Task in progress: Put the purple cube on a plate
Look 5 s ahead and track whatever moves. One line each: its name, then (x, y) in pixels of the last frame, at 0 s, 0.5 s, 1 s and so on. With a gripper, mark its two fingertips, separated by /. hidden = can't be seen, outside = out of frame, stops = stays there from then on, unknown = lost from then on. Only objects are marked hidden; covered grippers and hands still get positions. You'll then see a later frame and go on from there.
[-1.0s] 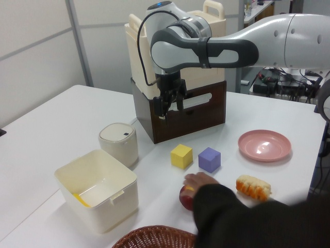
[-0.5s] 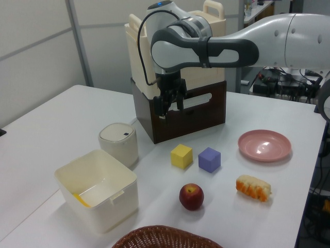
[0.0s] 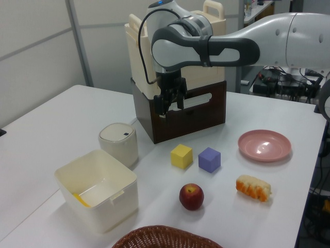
purple cube: (209, 160) (209, 160) (209, 160) (209, 160) (209, 160) (209, 160) (209, 158) (207, 155) (208, 133) (228, 116) (254, 128)
gripper: (180, 109)/(166, 122) (180, 109)/(166, 122) (180, 112)/(166, 125) (194, 103)/(179, 115) (217, 117)/(202, 128) (222, 140)/(208, 152) (219, 149)/(206, 162) (214, 153)/(205, 161) (212, 126)/(203, 133) (234, 110)/(227, 117) (260, 123)/(255, 129)

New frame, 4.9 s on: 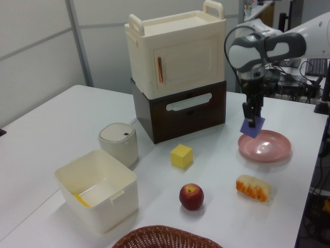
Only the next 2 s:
purple cube: (253, 126) (257, 137) (255, 139) stops
gripper: (257, 120)/(252, 126) (263, 132)/(259, 138) (252, 116)/(245, 127) (226, 105)/(220, 117) (201, 104)/(192, 117)

